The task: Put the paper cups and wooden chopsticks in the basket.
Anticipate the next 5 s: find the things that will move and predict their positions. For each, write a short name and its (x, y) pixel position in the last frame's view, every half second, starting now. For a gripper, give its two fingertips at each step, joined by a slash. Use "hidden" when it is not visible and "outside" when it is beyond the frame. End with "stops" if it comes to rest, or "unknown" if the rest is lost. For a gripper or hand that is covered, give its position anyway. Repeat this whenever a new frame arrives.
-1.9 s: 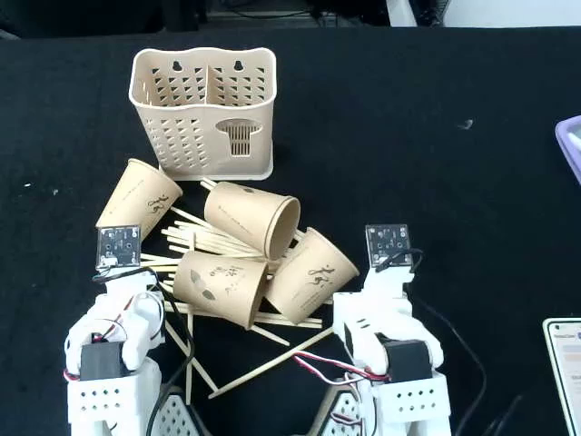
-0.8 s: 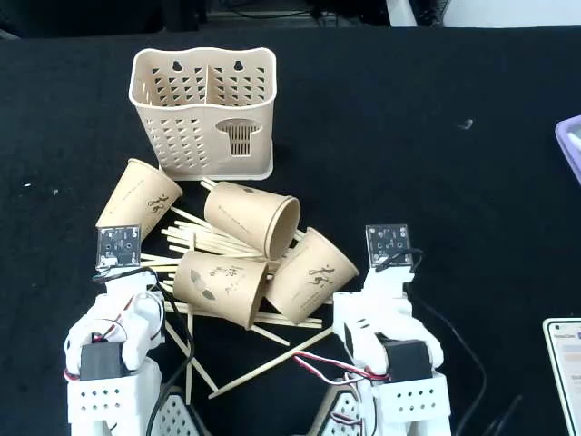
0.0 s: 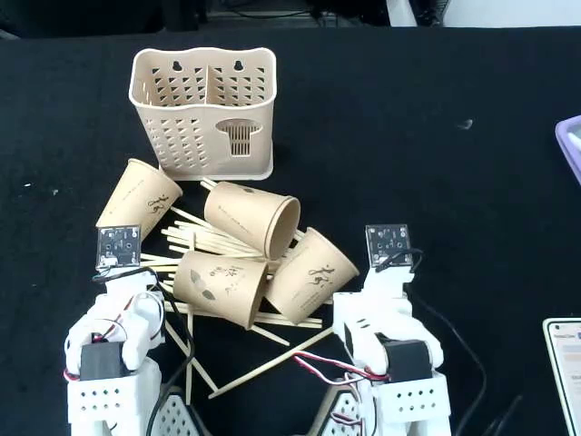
brown paper cup: (310, 276) (304, 269) (307, 274) (342, 303) (359, 321) (365, 329) (362, 329) (367, 305) (391, 249) (404, 206) (417, 162)
wooden chopstick: (196, 262) (186, 262) (181, 263) (186, 263) (190, 263) stops
left gripper: (138, 271)/(133, 271) (109, 271)/(104, 273) (63, 256)/(68, 267) (101, 253)/(101, 265) (118, 253)/(115, 266) stops
right gripper: (365, 276)/(370, 276) (351, 272)/(370, 275) (348, 266)/(379, 260) (358, 256)/(395, 242) (372, 283)/(406, 266) (383, 309)/(413, 291) (379, 312)/(401, 298) (374, 295)/(385, 286) (386, 259)/(396, 252) (392, 222)/(402, 214) (398, 186)/(409, 177)

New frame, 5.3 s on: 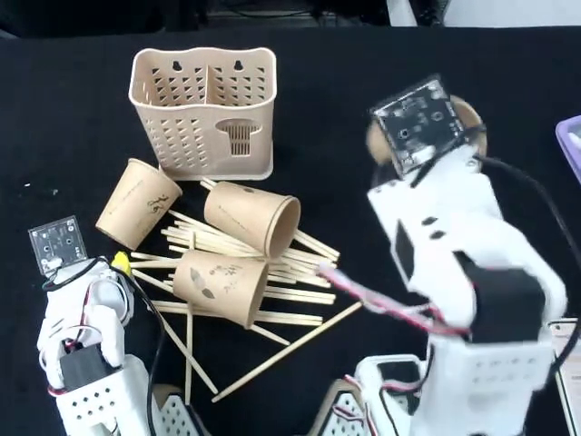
brown paper cup: (425, 136) (351, 105) (277, 74) (243, 75) (237, 93) stops
brown paper cup: (253, 219) (253, 219) (253, 219) (253, 219) (253, 219) (253, 219) (253, 218) (249, 215) (245, 213) (242, 215) (236, 211)
right gripper: (402, 163)/(413, 154) (327, 130)/(338, 121) (252, 97)/(263, 89) (220, 87)/(235, 76) (223, 106)/(245, 92) (248, 185)/(270, 170) (260, 245)/(283, 226) (264, 255)/(285, 230) (260, 254)/(278, 228) (253, 254)/(273, 232) (244, 248)/(266, 228)

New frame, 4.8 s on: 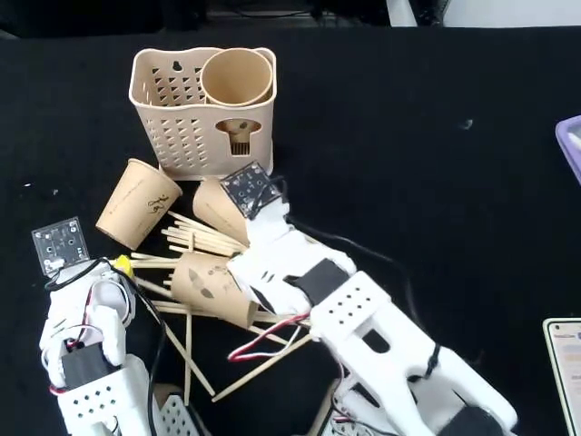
brown paper cup: (239, 214) (232, 205) (232, 204) (229, 203) (255, 213) (407, 197) (409, 257) (403, 215) (397, 173) (335, 90) (264, 44)
right gripper: (245, 256)/(269, 233) (241, 235)/(261, 220) (235, 224)/(258, 212) (231, 228)/(247, 211) (253, 234)/(263, 223) (395, 218)/(407, 210) (409, 277)/(418, 269) (392, 238)/(402, 229) (375, 199)/(386, 190) (308, 126)/(320, 117) (232, 78)/(243, 69)

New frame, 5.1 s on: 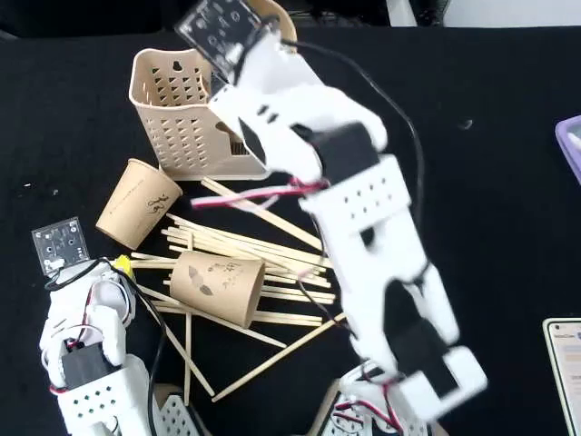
brown paper cup: (253, 40) (251, 52) (245, 65) (239, 79) (237, 84) (237, 84) (237, 84) (237, 84) hidden hidden hidden
brown paper cup: (218, 288) (218, 288) (218, 288) (218, 288) (218, 288) (217, 288) (214, 288) (211, 273) (222, 201) (233, 129) (240, 77)
wooden chopstick: (205, 314) (205, 314) (205, 314) (205, 314) (205, 314) (205, 314) (205, 314) (204, 312) (204, 308) (204, 305) (204, 302)
right gripper: (221, 72)/(231, 63) (222, 82)/(233, 72) (215, 104)/(234, 90) (208, 127)/(234, 109) (221, 211)/(245, 184) (241, 308)/(258, 269) (236, 292)/(253, 250) (229, 264)/(244, 252) (245, 187)/(258, 176) (261, 111)/(272, 100) (270, 58)/(280, 48)

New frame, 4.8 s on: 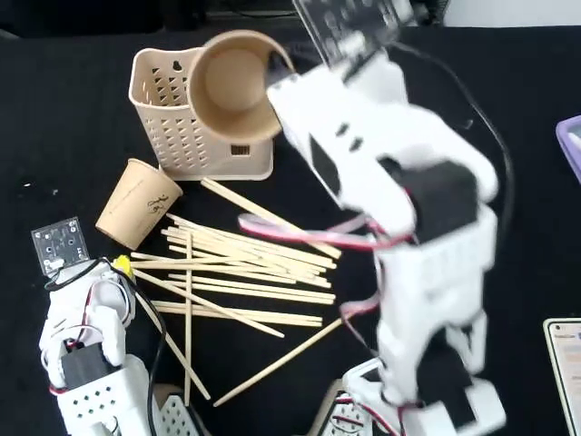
brown paper cup: (240, 85) (240, 65) (239, 50) (237, 53) (235, 57) (233, 60) (233, 63) (235, 76) stops
wooden chopstick: (192, 262) (192, 262) (192, 262) (192, 262) (192, 262) (192, 262) (192, 262) (191, 262) (186, 262) (176, 262) (174, 263)
left gripper: (123, 256)/(120, 268) (123, 256)/(120, 268) (123, 256)/(120, 268) (123, 256)/(120, 268) (123, 256)/(120, 268) (123, 256)/(120, 268) (123, 256)/(120, 268) (121, 256)/(118, 268) (111, 258)/(108, 269) (93, 258)/(93, 271) (71, 234)/(71, 251)
right gripper: (271, 65)/(281, 54) (268, 46)/(278, 37) (264, 30)/(274, 23) (255, 27)/(264, 19) (246, 25)/(254, 14) (239, 23)/(246, 11) (239, 26)/(245, 11) (245, 39)/(249, 18) (263, 45)/(267, 23) (265, 95)/(271, 80) (277, 203)/(286, 194)

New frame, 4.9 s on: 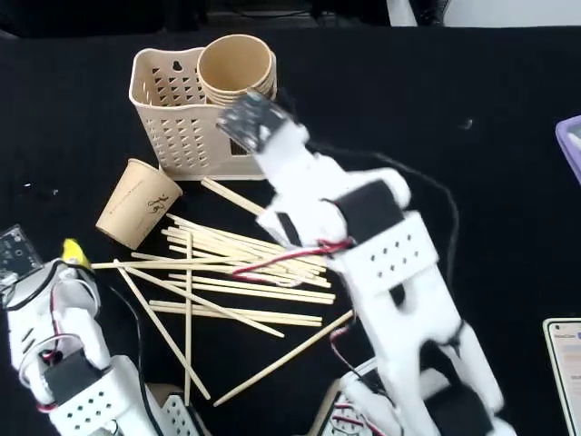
brown paper cup: (138, 203) (138, 203) (138, 203) (138, 203) (139, 205) (137, 213) (121, 227) (71, 221) (113, 120) (154, 20) (231, 29)
left gripper: (69, 240)/(70, 257) (77, 210)/(77, 229) (117, 179)/(100, 207) (141, 160)/(113, 192) (146, 157)/(112, 193) (149, 165)/(109, 203) (113, 195)/(103, 202) (49, 203)/(42, 210) (94, 116)/(86, 124) (138, 29)/(130, 38) (218, 45)/(211, 56)
right gripper: (271, 191)/(280, 181) (304, 253)/(312, 247) (311, 259)/(319, 254) stops

